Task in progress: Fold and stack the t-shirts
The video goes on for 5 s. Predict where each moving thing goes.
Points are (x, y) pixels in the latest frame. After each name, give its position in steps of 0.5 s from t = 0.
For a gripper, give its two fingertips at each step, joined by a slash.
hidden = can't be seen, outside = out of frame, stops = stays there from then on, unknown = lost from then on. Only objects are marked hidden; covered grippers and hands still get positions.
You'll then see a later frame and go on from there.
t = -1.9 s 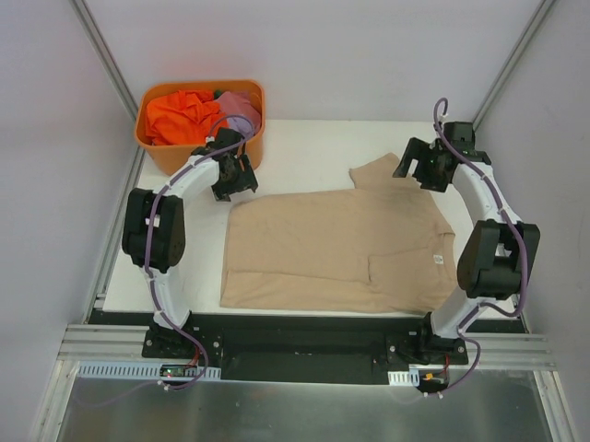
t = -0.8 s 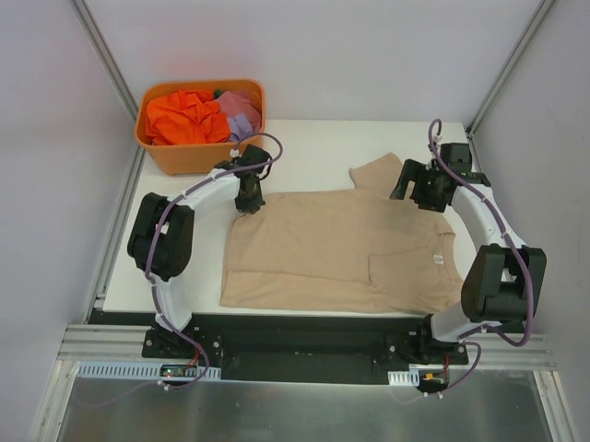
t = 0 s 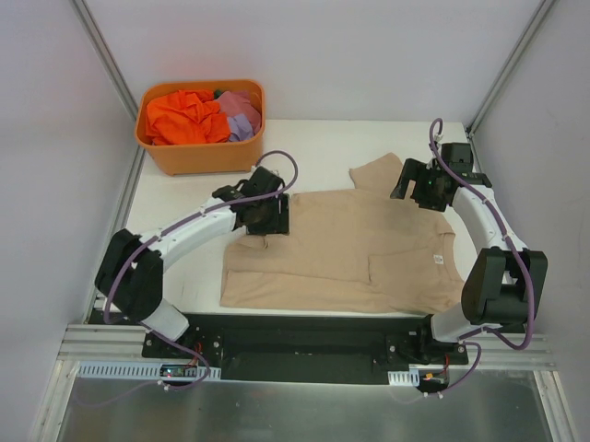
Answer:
robot's left gripper: (267, 233)/(288, 232) (257, 224)/(267, 221) (263, 228)/(265, 227) (257, 219)/(258, 219) (247, 197)/(248, 197) (244, 196)/(244, 196) (244, 195)/(245, 195) (244, 196)/(245, 196) (244, 196)/(244, 196) (241, 196)/(242, 196) (240, 205)/(241, 205)
robot's right gripper: (392, 196)/(419, 204) (393, 196)/(420, 204) (393, 197)/(420, 205) (393, 197)/(420, 205) (384, 166)/(410, 173) (377, 144)/(401, 152) (373, 159)/(397, 165) (380, 163)/(391, 166) (384, 164)/(387, 165) (383, 168)/(383, 168) (394, 178)/(394, 178)

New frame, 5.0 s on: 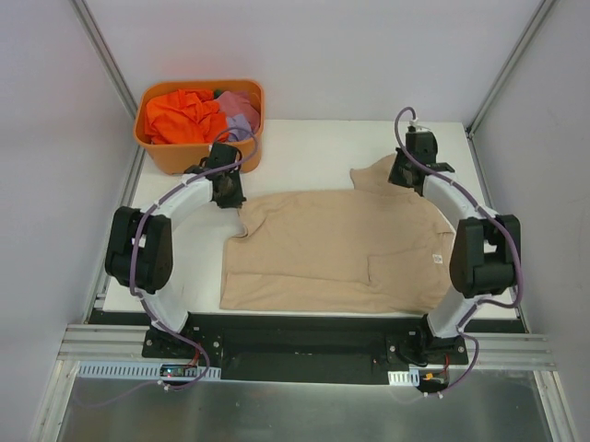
tan t-shirt: (345, 246) (345, 246) (345, 246) (345, 246) (344, 246) (344, 244) (343, 244) (343, 247) (343, 258) (343, 260) (343, 264)
robot's left gripper: (240, 205)/(241, 205) (243, 203)/(244, 203) (246, 203)/(246, 203) (246, 203)/(247, 203) (246, 198)/(246, 197) (245, 194)/(246, 194) (234, 187)/(235, 187) (237, 192)/(238, 192) (235, 207)/(236, 207) (234, 196)/(235, 196) (229, 212)/(230, 212)
robot's right gripper: (394, 178)/(394, 178) (381, 153)/(408, 162) (381, 148)/(404, 159) (378, 159)/(394, 165) (390, 163)/(390, 163) (399, 156)/(399, 156) (413, 159)/(413, 159) (407, 173)/(407, 173) (423, 199)/(423, 199) (423, 207)/(423, 207) (426, 220)/(426, 220)

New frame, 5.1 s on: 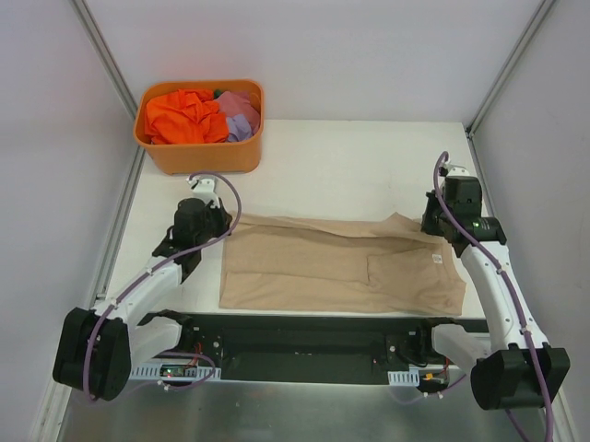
tan t-shirt: (343, 264) (343, 268) (342, 269) (341, 270) (341, 270) (341, 270) (341, 270) (338, 270) (331, 270) stops
robot's left gripper: (229, 215)/(230, 215) (230, 232)/(230, 232) (228, 242)/(229, 242) (224, 257)/(229, 255) (195, 245)/(220, 224) (228, 257)/(252, 242) (233, 270)/(246, 261) (234, 266)/(234, 266) (224, 255)/(225, 255) (204, 267)/(227, 258) (208, 244)/(240, 233)
robot's right gripper: (426, 223)/(426, 223) (425, 239)/(425, 239) (426, 249)/(426, 249) (418, 264)/(424, 266) (405, 252)/(435, 265) (386, 255)/(414, 266) (383, 257)/(411, 267) (387, 263)/(398, 267) (388, 266)/(393, 268) (379, 272)/(388, 273) (372, 270)/(385, 271)

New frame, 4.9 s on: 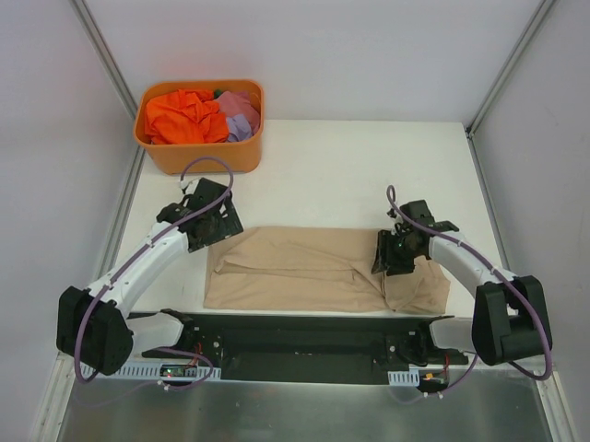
robot's left gripper: (204, 243)/(236, 231) (216, 269)/(247, 260) (212, 272)/(242, 263) (208, 251)/(239, 239) (223, 259)/(253, 249) (218, 268)/(248, 258) stops
robot's right gripper: (373, 271)/(386, 273) (376, 272)/(377, 272) (354, 293)/(358, 291) (347, 284)/(374, 275) (332, 283)/(358, 278) (329, 281)/(356, 274) (388, 268)/(417, 282) (402, 275)/(411, 280) (416, 267)/(419, 268) (396, 253)/(425, 265) (375, 272)/(403, 286)

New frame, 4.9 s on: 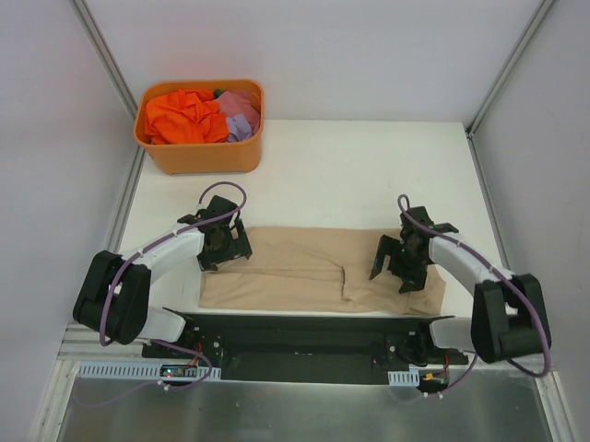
tan t-shirt: (324, 270) (330, 234) (330, 214) (322, 214) (319, 215) (319, 215) (319, 215) (319, 215) (319, 216) (318, 223) (317, 224)
robot's left gripper: (217, 267)/(247, 256) (239, 265)/(268, 255) (295, 279)/(323, 274) (325, 284)/(352, 279) (322, 284)/(350, 287) (270, 293)/(300, 298) (265, 302)/(278, 303) (274, 305)/(275, 305) (274, 307)/(274, 307) (276, 316)/(276, 316) (277, 314)/(278, 314)
robot's right gripper: (372, 277)/(400, 289) (379, 209)/(404, 222) (362, 147)/(379, 163) (328, 134)/(342, 149) (332, 139)/(352, 150) (366, 209)/(392, 213) (355, 281)/(381, 283) (347, 307)/(371, 303) (351, 308)/(359, 306) (354, 312)/(354, 312) (357, 315)/(357, 315)

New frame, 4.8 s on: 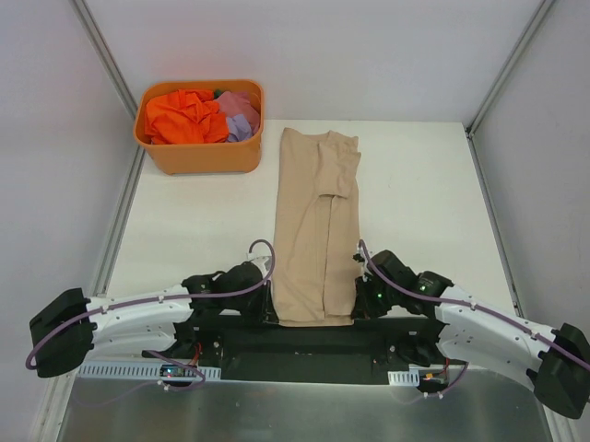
tan t-shirt: (317, 228) (317, 216) (317, 204) (317, 194) (317, 192) (317, 191) (317, 191) (317, 192) (316, 208) (314, 220) (313, 218)
robot's left gripper: (278, 320)/(278, 320) (282, 278)/(283, 278) (282, 235)/(283, 235) (283, 206)/(284, 206) (283, 199)/(284, 199) (274, 196)/(293, 196) (281, 211)/(306, 210) (279, 247)/(302, 243) (275, 267)/(297, 263) (267, 254)/(295, 251) (273, 233)/(301, 228)
robot's right gripper: (353, 317)/(353, 317) (356, 294)/(356, 294) (352, 245)/(352, 245) (351, 213)/(351, 213) (355, 211)/(355, 211) (346, 206)/(367, 204) (329, 222)/(353, 222) (330, 240)/(353, 244) (332, 262)/(354, 264) (332, 250)/(356, 250) (325, 229)/(349, 232)

